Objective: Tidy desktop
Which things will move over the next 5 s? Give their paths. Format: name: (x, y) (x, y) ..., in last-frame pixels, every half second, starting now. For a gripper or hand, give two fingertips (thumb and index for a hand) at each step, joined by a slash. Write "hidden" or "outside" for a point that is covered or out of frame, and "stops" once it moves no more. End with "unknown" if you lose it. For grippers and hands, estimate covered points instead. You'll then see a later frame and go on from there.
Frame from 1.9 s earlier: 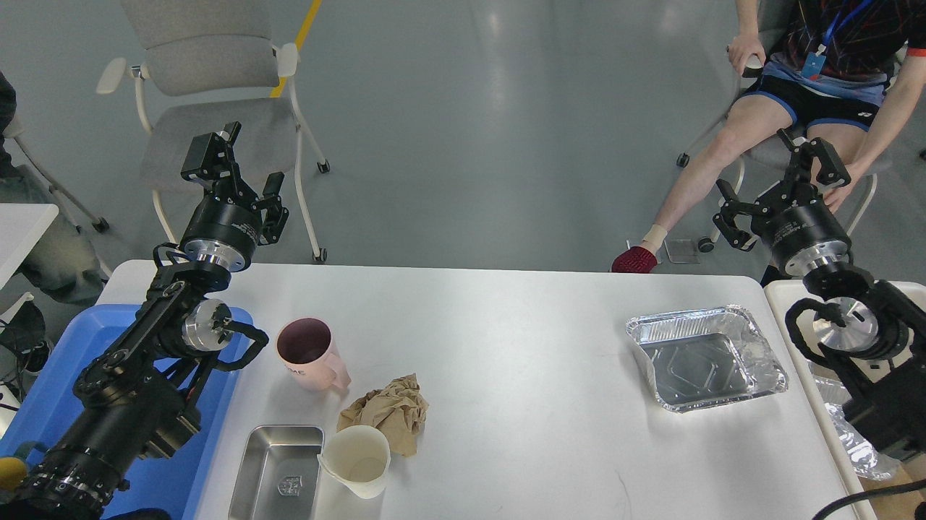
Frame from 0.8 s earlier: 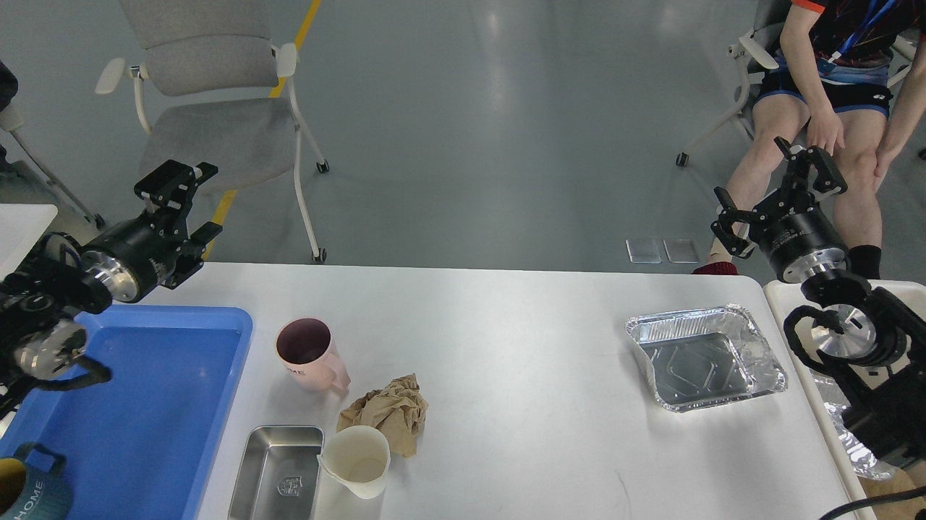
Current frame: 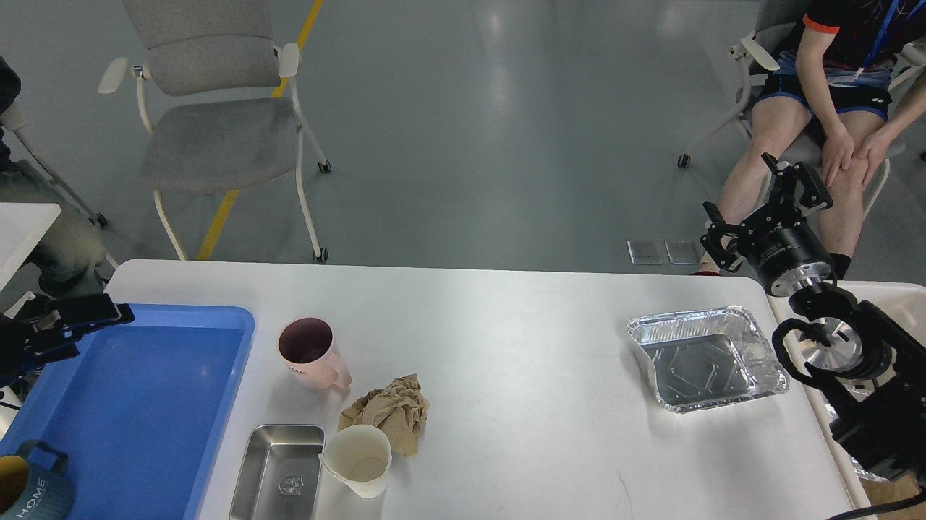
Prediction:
pink mug: (311, 355) (311, 355) (310, 355) (307, 355) (283, 346) (145, 349) (87, 421) (103, 481) (120, 492) stops
human hand on the left: (849, 166)/(838, 183) (853, 158)/(842, 176) (848, 156)/(838, 173) (840, 161)/(832, 175) (826, 165)/(816, 179) (825, 168)/(813, 182) (824, 168)/(813, 181) (824, 164)/(813, 177) (817, 149)/(806, 162) (808, 141)/(797, 154) (812, 139)/(800, 152)
human hand on the right: (855, 156)/(861, 182) (857, 158)/(867, 183) (859, 161)/(871, 187) (855, 169)/(862, 193) (832, 193)/(839, 212) (818, 204)/(825, 218) (813, 202)/(819, 216) (812, 201)/(817, 215) (811, 203)/(816, 217) (807, 204)/(812, 218) (798, 202)/(804, 216)
robot's left gripper: (123, 310)/(70, 343) (229, 325)/(184, 348) (286, 332)/(256, 349) (284, 353)/(281, 355) (285, 353)/(285, 353) (129, 357)/(129, 357) (69, 405)/(69, 405) (58, 503)/(57, 503) (114, 489)/outside (107, 468)/(39, 507) (8, 381)/outside
robot's right gripper: (761, 150)/(708, 195) (763, 160)/(711, 204) (764, 170)/(712, 213) (764, 170)/(713, 214) (763, 171)/(711, 214) (752, 175)/(701, 217) (747, 181)/(697, 223) stops

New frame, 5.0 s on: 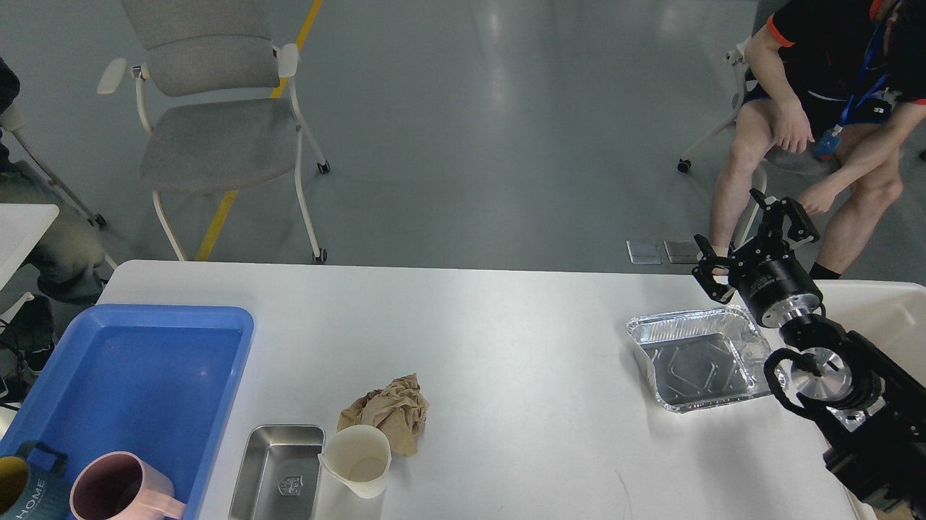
stainless steel container: (278, 475) (278, 475) (278, 475) (278, 475) (278, 475) (168, 399) (58, 322) (32, 280) (70, 326) (124, 364) (144, 370)
human hand on the left: (812, 139)/(800, 152) (807, 145)/(796, 159) (806, 142)/(793, 156) (805, 139)/(791, 151) (805, 136)/(790, 149) (823, 171)/(812, 187) (841, 207)/(833, 225) (839, 211)/(833, 227) (839, 204)/(832, 222) (839, 199)/(833, 217) (845, 196)/(841, 216)
human hand on the right: (799, 202)/(805, 217) (776, 186)/(780, 200) (766, 174)/(771, 188) (763, 169)/(768, 182) (758, 165)/(764, 178) (759, 162)/(767, 174) (761, 159)/(769, 170) stops
robot's left gripper: (11, 384)/outside (92, 343)/(28, 379) (257, 426)/(204, 447) (280, 458)/(239, 474) (255, 486)/(255, 486) (215, 444)/(215, 444) (12, 349)/(12, 349) outside (53, 363)/(53, 363) (118, 391)/(101, 408) (134, 345)/(97, 393)
robot's right gripper: (750, 187)/(700, 229) (745, 188)/(696, 230) (740, 197)/(691, 238) (744, 198)/(695, 239) (744, 198)/(695, 240) (744, 201)/(695, 242) (741, 201)/(692, 242) stops

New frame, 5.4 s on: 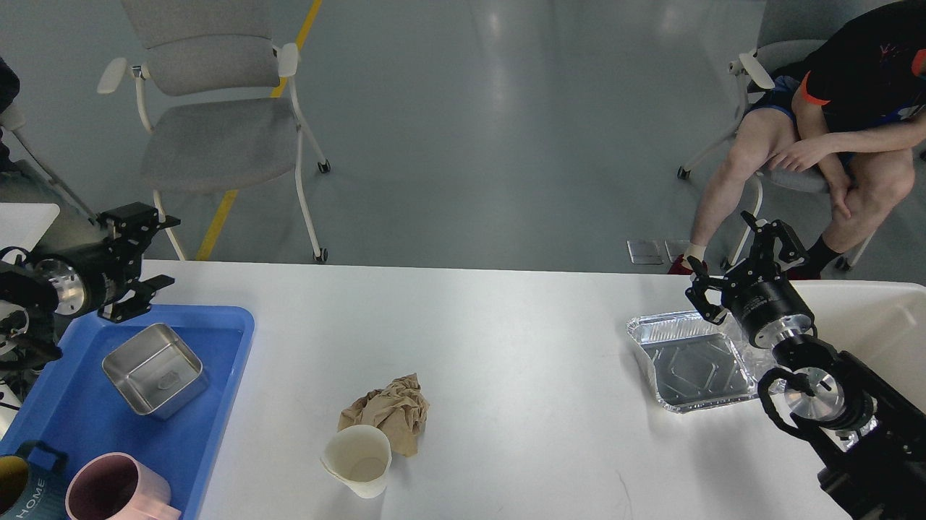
aluminium foil tray: (706, 358) (706, 358) (706, 358) (706, 358) (706, 358) (706, 358) (685, 356) (656, 352) (644, 325) (669, 278) (664, 256)
human hand on the left: (851, 195)/(848, 215) (865, 195)/(872, 210) (883, 190)/(899, 201) (880, 187)/(894, 198) (880, 186)/(895, 198) (881, 185)/(896, 198) (881, 186)/(896, 199) (882, 187)/(896, 200) (863, 192)/(865, 206) (838, 204)/(828, 218) (833, 203)/(823, 216)
human hand on the right: (770, 159)/(777, 170) (780, 152)/(789, 164) (792, 143)/(802, 156) (792, 140)/(804, 153) (794, 141)/(805, 154) (796, 141)/(806, 154) (794, 141)/(805, 154) (793, 142)/(805, 155) (832, 177)/(840, 192) (865, 215)/(871, 231) (808, 181)/(818, 193)
robot's left gripper: (186, 209)/(183, 263) (284, 143)/(326, 191) (292, 198)/(337, 238) (307, 214)/(349, 254) (308, 217)/(350, 258) (303, 220)/(345, 261) stops
robot's right gripper: (740, 209)/(692, 250) (742, 207)/(693, 248) (800, 196)/(777, 254) (923, 294)/outside (823, 326)/(871, 362) (736, 353)/(788, 370) (719, 342)/(737, 346) (692, 354)/(704, 357) (673, 364)/(673, 364) (721, 293)/(721, 293) (705, 278)/(705, 278)

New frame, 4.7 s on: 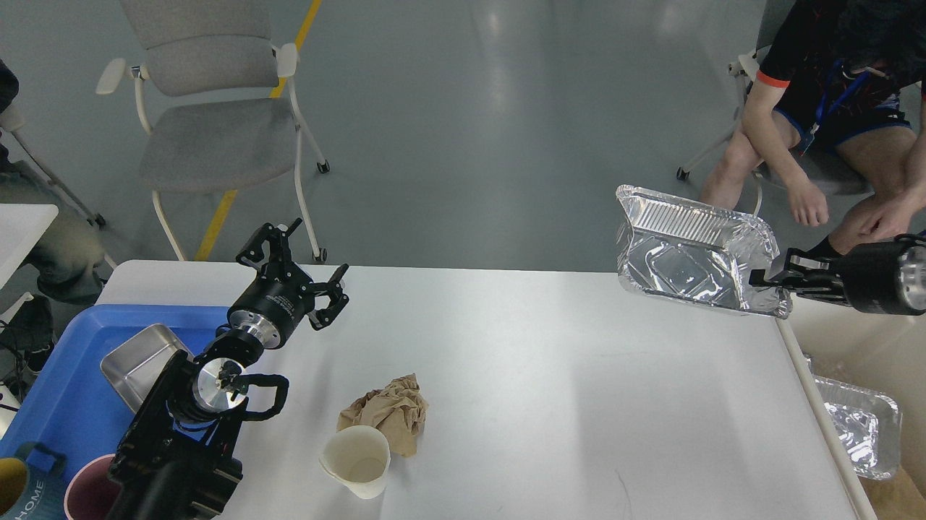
aluminium foil tray: (700, 251) (634, 260) (621, 261) (619, 263) (619, 266) (618, 269) (619, 266) (618, 266) (619, 266) (614, 266) (608, 266)
white paper cup: (356, 461) (356, 461) (356, 461) (356, 461) (356, 461) (356, 461) (356, 461) (355, 460) (337, 445) (211, 316) (178, 207)
human hand on the left: (826, 214)/(815, 225) (839, 195)/(829, 208) (846, 195)/(833, 209) (851, 195)/(838, 209) (865, 183)/(856, 198) (880, 168)/(876, 182) (810, 134)/(801, 148) (780, 134)/(770, 149) (790, 128)/(781, 142) (793, 134)/(790, 150) (790, 143)/(782, 159)
human hand on the right: (864, 224)/(871, 238) (763, 147)/(775, 157) (753, 140)/(764, 152) outside outside (854, 202)/(863, 215) (837, 198)/(847, 213) (821, 191)/(830, 205) (805, 182)/(813, 194) (794, 134)/(792, 151) (766, 123)/(759, 139)
robot's left gripper: (304, 223)/(345, 264) (304, 225)/(344, 266) (343, 252)/(362, 301) (228, 348)/(193, 388) (133, 344)/(72, 371) (299, 399)/(251, 421) (367, 433)/(322, 445) (342, 455)/(336, 456) (329, 459)/(329, 459) (192, 326)/(192, 326) (156, 227)/(156, 227)
robot's right gripper: (743, 272)/(743, 272) (685, 272)/(685, 272) (669, 272)/(669, 272) (666, 274)/(666, 274) (665, 276)/(665, 276) (664, 280)/(664, 280) (665, 278)/(665, 278) (664, 278)/(664, 278) (664, 278)/(664, 278) (662, 278)/(662, 278) (655, 278)/(655, 278)

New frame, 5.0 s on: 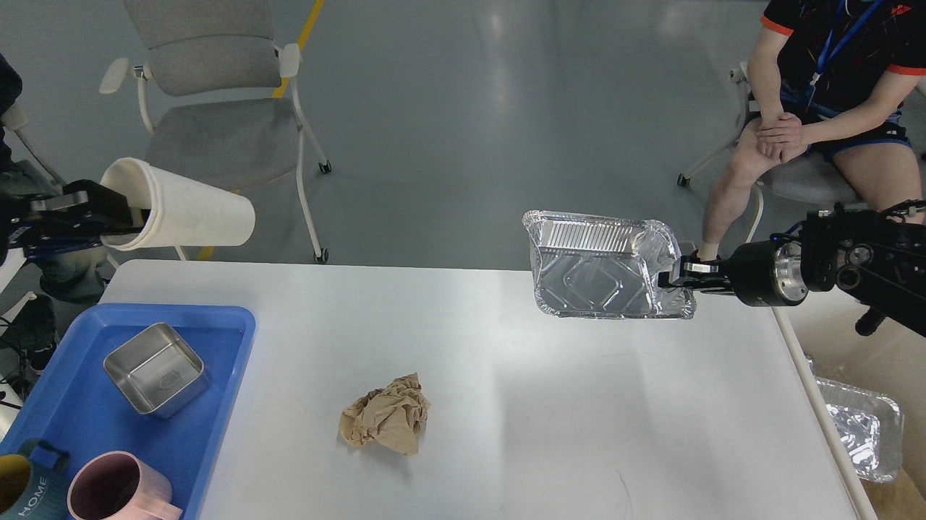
aluminium foil tray: (608, 266) (598, 265) (593, 265) (592, 270) (590, 271) (580, 281) (561, 289) stops
white paper cup: (178, 205) (387, 175) (541, 211) (596, 270) (598, 274) (594, 284) (586, 293) (588, 294) (593, 295) stops
human hand on the right: (765, 123)/(758, 139) (769, 123)/(762, 139) (769, 124)/(762, 140) (768, 123)/(761, 139) (768, 123)/(761, 139) (768, 123)/(761, 139) (770, 124)/(762, 140) (767, 124)/(760, 140) (773, 141)/(770, 159) (781, 163)/(782, 183) (788, 179)/(793, 201)
robot's left gripper: (159, 225)/(159, 225) (420, 166)/(420, 166) (572, 228)/(560, 232) (585, 222)/(538, 241) (547, 141)/(496, 158) (339, 196)/(291, 202) (185, 220)/(132, 233) (277, 308)/(230, 318) (382, 379)/(336, 393) (405, 403)/(375, 416) (391, 411)/(391, 411)
robot's right gripper: (655, 278)/(655, 278) (644, 274)/(644, 274) (635, 273)/(635, 273) (635, 274)/(635, 274) (636, 276)/(636, 276) (628, 285)/(628, 285) (607, 294)/(607, 294) (607, 295)/(607, 295) stops

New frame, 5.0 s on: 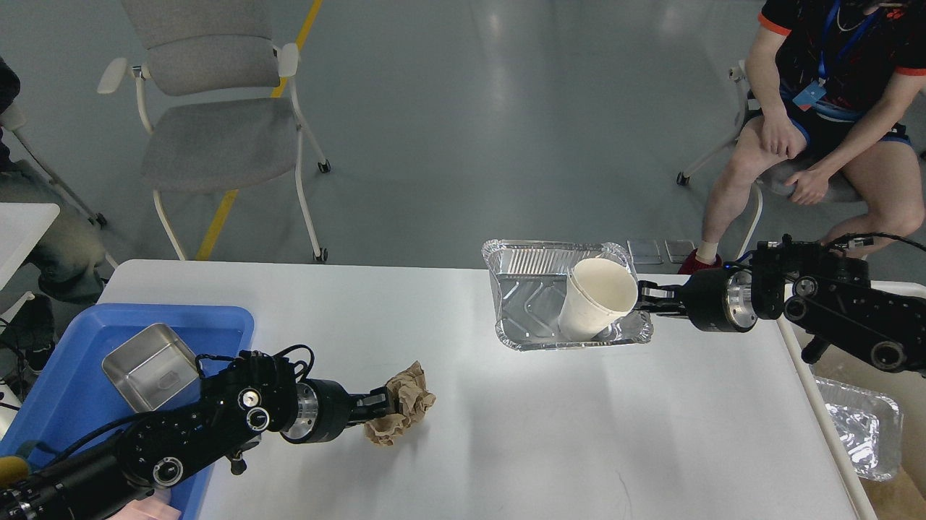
aluminium foil tray: (567, 293) (570, 293) (567, 293) (567, 293) (564, 295) (565, 295) (566, 295) (570, 290) (673, 279) (889, 284) (873, 379)
white paper cup: (598, 298) (600, 298) (599, 298) (597, 298) (595, 298) (597, 299) (600, 302) (606, 300) (705, 296) (913, 301) (866, 378)
crumpled brown paper: (399, 404) (301, 307) (170, 173) (330, 167) (533, 234) (548, 260) (545, 286) (549, 287) (652, 275) (872, 267) (846, 343)
human hand on the left: (797, 143)/(789, 157) (802, 143)/(793, 157) (804, 143)/(796, 156) (802, 135)/(793, 148) (802, 130)/(793, 143) (787, 139)/(776, 154) (770, 150)/(754, 167) (769, 160)/(755, 176) (771, 163)/(758, 178) (767, 157)/(756, 173) (778, 150)/(767, 166)
robot's left gripper: (390, 410)/(390, 410) (276, 305)/(276, 305) (151, 175)/(151, 175) (346, 178)/(346, 178) (522, 237)/(522, 237) (562, 247)/(515, 261) (547, 199)/(503, 231) (309, 162)/(342, 214) (226, 208)/(277, 247) (229, 221)/(279, 260) (229, 227)/(278, 266)
robot's right gripper: (613, 300)/(613, 300) (613, 300)/(613, 300) (614, 300)/(614, 300) (612, 299)/(612, 299) (610, 299)/(610, 299) (611, 296)/(611, 296) (612, 296)/(612, 296) (616, 297)/(616, 297) (714, 256)/(714, 256) outside outside

